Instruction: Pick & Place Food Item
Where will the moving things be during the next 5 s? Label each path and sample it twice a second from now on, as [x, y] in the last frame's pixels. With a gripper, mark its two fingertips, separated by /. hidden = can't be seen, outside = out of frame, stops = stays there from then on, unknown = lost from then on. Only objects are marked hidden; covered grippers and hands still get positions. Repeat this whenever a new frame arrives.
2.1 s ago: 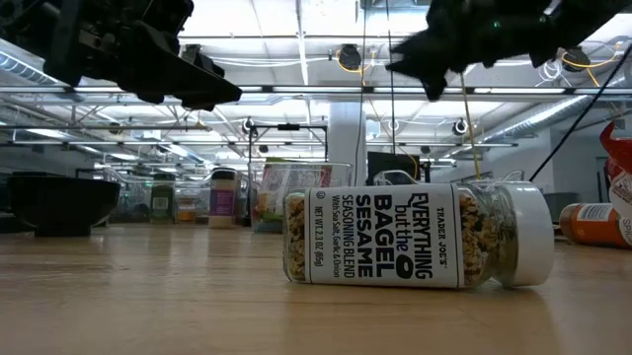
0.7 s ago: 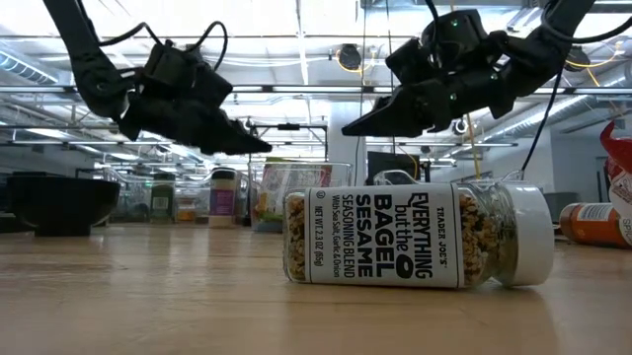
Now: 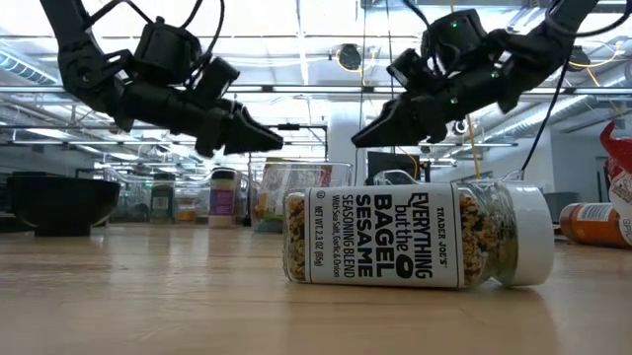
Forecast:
brown snack packet: hidden hidden hidden hidden hidden hidden hidden hidden [377, 205] [352, 190] [319, 168]
robot's left gripper: [284, 141]/[283, 146] [288, 132]/[286, 134] [287, 135]/[285, 136] [287, 135]/[284, 136] [287, 137]/[284, 138] [287, 137]/[284, 138] [287, 137]/[284, 138] [287, 137]/[284, 138] [308, 127]/[303, 127] [323, 106]/[319, 107] [326, 98]/[322, 96]
robot's right gripper: [356, 140]/[353, 138] [412, 138]/[408, 130] [484, 195]/[473, 183] [522, 206]/[512, 192] [535, 230]/[523, 214] [528, 224]/[525, 219] [526, 221]/[526, 221] [473, 192]/[473, 192] [398, 169]/[398, 169] [365, 149]/[365, 149] [336, 124]/[336, 124]

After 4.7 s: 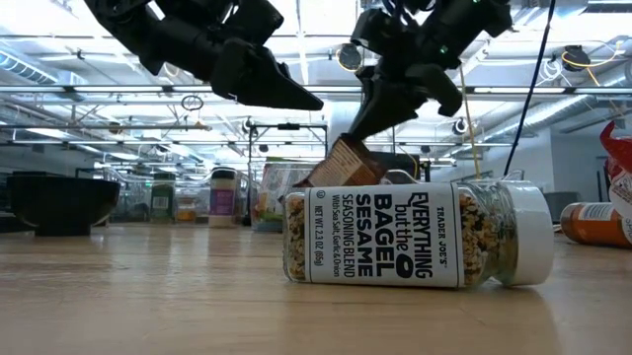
brown snack packet: [336, 179] [308, 160] [300, 155] [296, 151] [297, 148] [297, 144] [290, 127] [277, 101] [244, 102] [205, 110] [172, 117]
robot's left gripper: [324, 105]/[320, 105] [325, 100]/[322, 98] [322, 107]/[322, 105] [318, 118]/[319, 115] [318, 118]/[319, 115] [319, 116]/[319, 116] [321, 112]/[321, 112] [302, 82]/[302, 82] [247, 45]/[247, 45] [193, 72]/[193, 72] [177, 93]/[177, 93]
robot's right gripper: [352, 138]/[352, 138] [330, 116]/[330, 116] [320, 104]/[320, 104] [318, 100]/[318, 100] [317, 99]/[317, 99] [317, 99]/[317, 99] [319, 88]/[319, 86] [348, 74]/[351, 75] [398, 61]/[400, 69] [405, 59]/[407, 68] [405, 61]/[407, 69]

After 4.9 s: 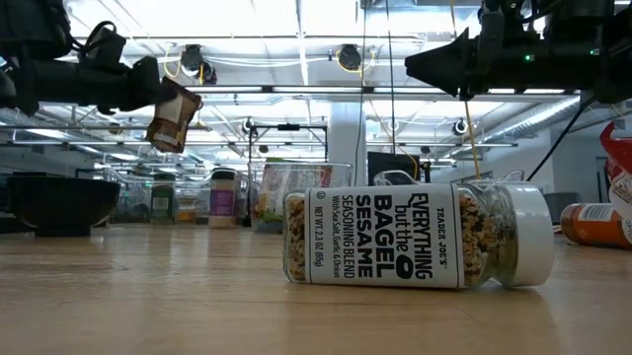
brown snack packet: [174, 116] [167, 122] [171, 136] [186, 160] [191, 174] [194, 188] [195, 192] [198, 196] stops
robot's left gripper: [179, 92]/[179, 92] [167, 99]/[167, 99] [179, 117]/[179, 117] [197, 137]/[197, 137] [198, 152]/[198, 152] [206, 164]/[206, 164] [205, 167]/[207, 166] [205, 169]/[207, 169] [207, 169]/[208, 169] [204, 168]/[214, 168] [203, 139]/[214, 138]
robot's right gripper: [405, 61]/[407, 69] [406, 57]/[407, 65] [405, 63]/[407, 70] [404, 65]/[406, 72] [404, 66]/[406, 73] [404, 66]/[406, 73] [404, 70]/[406, 77] [404, 70]/[406, 77] [404, 70]/[406, 76] [404, 70]/[406, 77] [404, 77]/[406, 83]

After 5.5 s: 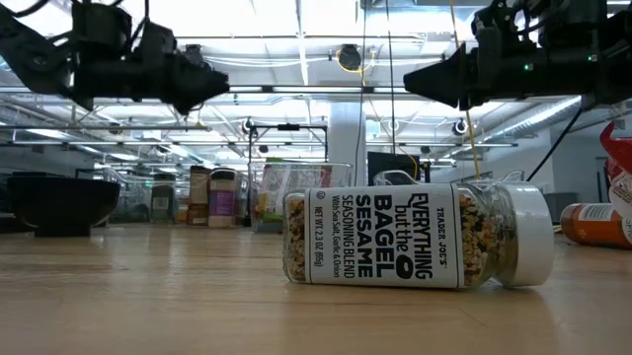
orange spice jar: [607, 225] [607, 225] [607, 225] [607, 225] [605, 225] [592, 226] [581, 228] stops
teal-handled utensil: hidden hidden hidden hidden hidden hidden hidden hidden hidden [456, 146] [435, 145]
robot's left gripper: [232, 89]/[230, 80] [237, 85]/[224, 73] [242, 110]/[229, 100] [243, 102]/[228, 91] [245, 101]/[231, 91] [245, 101]/[231, 91] [245, 103]/[231, 93] stops
robot's right gripper: [404, 78]/[406, 84] [402, 109]/[403, 110] [497, 127]/[494, 127] [595, 174]/[596, 167] [624, 218]/[620, 208] [611, 234]/[605, 223] [575, 231]/[575, 230] [548, 226]/[548, 226] [484, 185]/[484, 185] [432, 125]/[432, 125] [425, 129]/[425, 129]

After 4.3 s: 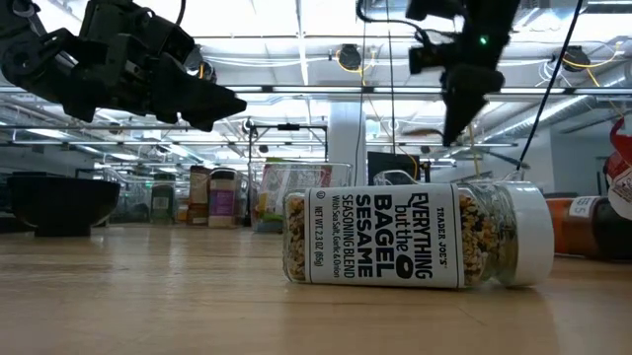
teal-handled utensil: [464, 146] [443, 145] [423, 145] hidden hidden hidden hidden hidden hidden hidden hidden
robot's left gripper: [246, 104]/[234, 95] [246, 104]/[234, 95] [247, 104]/[234, 95] [247, 110]/[236, 102] [247, 112]/[236, 104] [247, 112]/[236, 105] [247, 112]/[236, 105] [247, 113]/[237, 103] [244, 108]/[231, 96] [251, 68]/[239, 53] [281, 86]/[269, 69]
robot's right gripper: [450, 145]/[450, 145] [435, 128]/[435, 128] [416, 140]/[416, 140] [421, 186]/[421, 186] [427, 208]/[427, 208] [423, 207]/[423, 206] [413, 166]/[413, 163] [389, 71]/[391, 74] [368, 50]/[364, 61] [398, 66]/[390, 76] [377, 92]/[368, 101]

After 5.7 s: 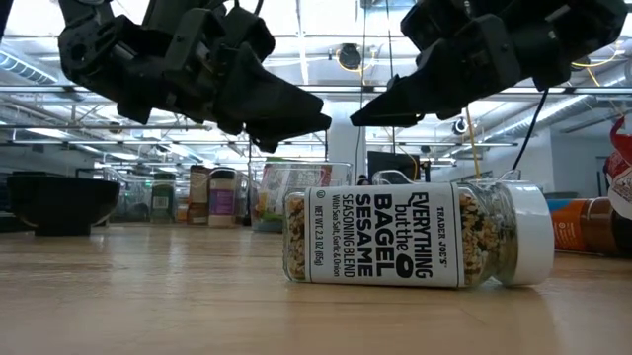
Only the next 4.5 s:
bagel seasoning jar: [418, 235] [418, 235] [418, 235] [418, 235] [418, 235] [418, 235] [418, 235] [418, 235] [421, 233] [425, 146]
robot's left gripper: [330, 121]/[320, 105] [323, 137]/[311, 124] [337, 141]/[313, 116] [324, 131]/[274, 80] [337, 120]/[288, 65] [333, 98]/[281, 43] [356, 162]/[325, 117] [351, 206]/[335, 193] [346, 217]/[336, 213] [358, 187]/[350, 183]
robot's right gripper: [366, 107]/[354, 119] [377, 105]/[360, 120] [385, 125]/[368, 137] [382, 156]/[374, 156] [369, 161]/[374, 161] [387, 167]/[396, 179] [391, 144]/[400, 160] [392, 142]/[403, 161] [393, 150]/[404, 167] [382, 144]/[390, 165]

